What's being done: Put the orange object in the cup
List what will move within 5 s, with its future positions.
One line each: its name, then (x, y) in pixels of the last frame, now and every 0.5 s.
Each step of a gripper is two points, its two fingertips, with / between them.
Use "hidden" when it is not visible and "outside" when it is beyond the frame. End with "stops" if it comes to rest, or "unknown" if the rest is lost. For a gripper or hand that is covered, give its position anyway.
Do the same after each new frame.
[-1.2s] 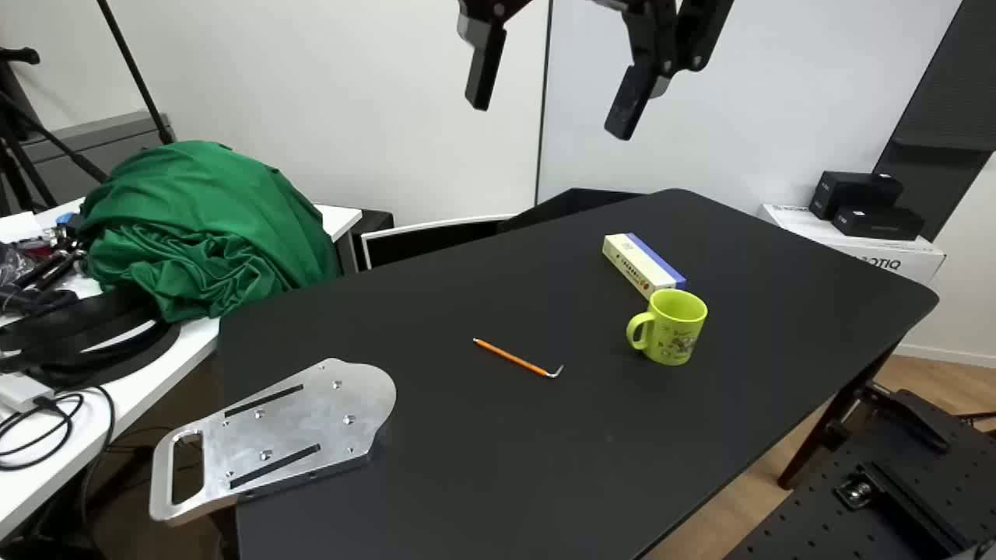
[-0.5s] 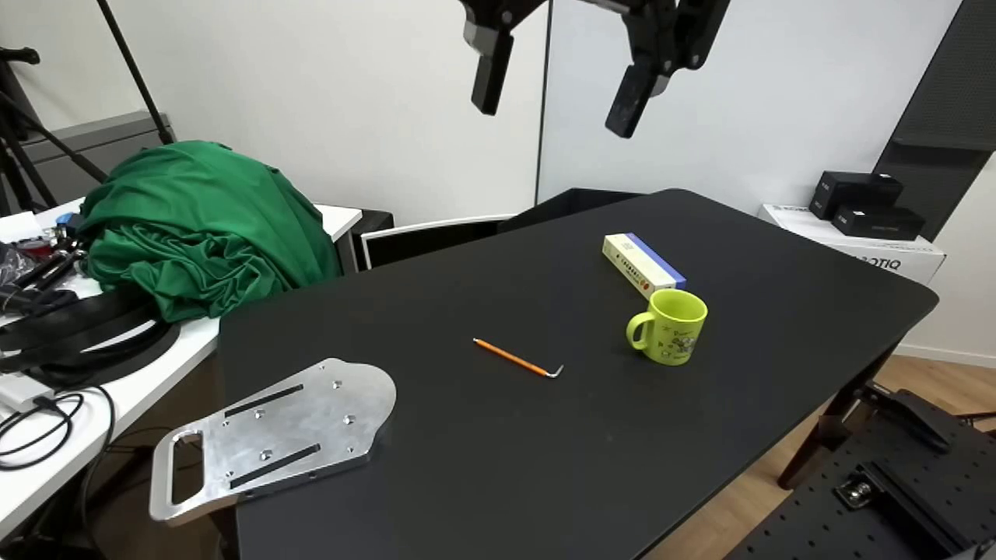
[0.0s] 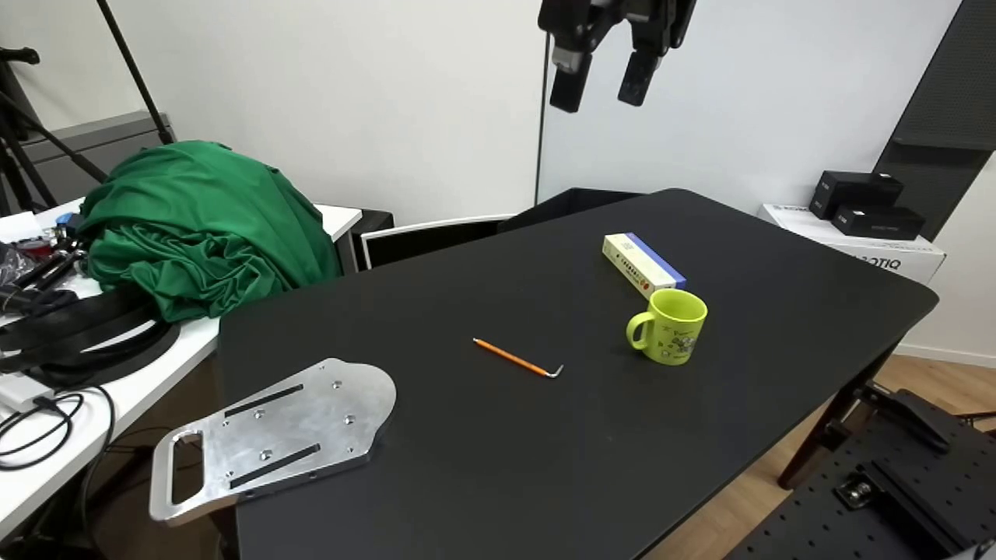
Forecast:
orange hex key: (517, 359) (517, 359) (517, 359) (517, 359) (517, 359) (517, 359) (517, 359) (517, 359) (517, 359) (528, 353) (557, 314)
gripper: (625, 98)/(564, 103) (567, 108)/(535, 115) (507, 166)/(469, 179) (515, 199)/(473, 213) (525, 247)/(485, 264) (536, 320)/(500, 343) (529, 325)/(498, 352) (528, 334)/(500, 364) (527, 349)/(511, 369) (523, 353)/(520, 357) (555, 318)/(551, 320)

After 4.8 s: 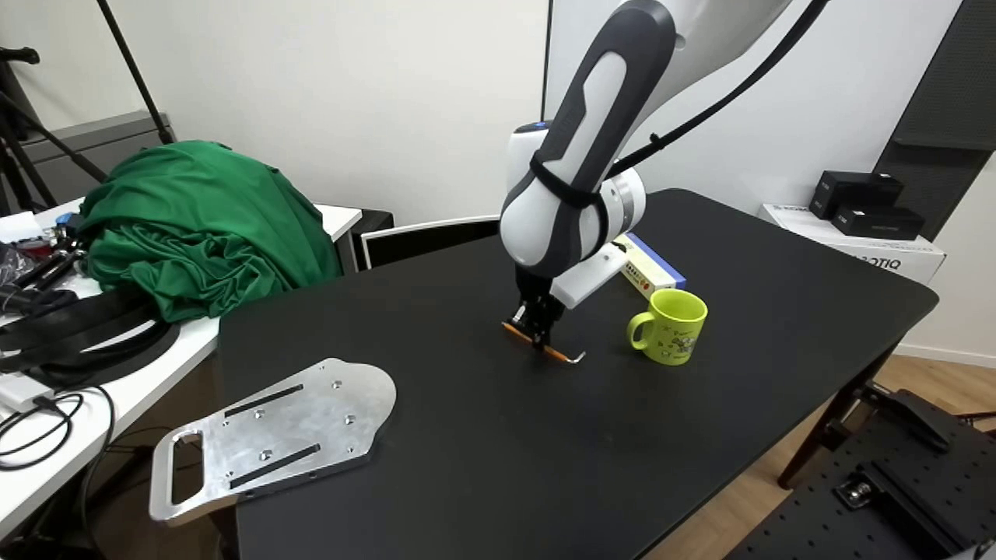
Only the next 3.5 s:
orange hex key: (542, 345) (580, 268) (647, 262) (688, 287) (693, 296) (698, 310) (696, 319) (698, 320)
gripper: (541, 344)/(538, 346) (579, 265)/(574, 266) (646, 258)/(640, 258) (687, 293)/(681, 291) (694, 303)/(688, 300) (707, 308)/(702, 305) (722, 318)/(702, 306) (722, 297)/(674, 273)

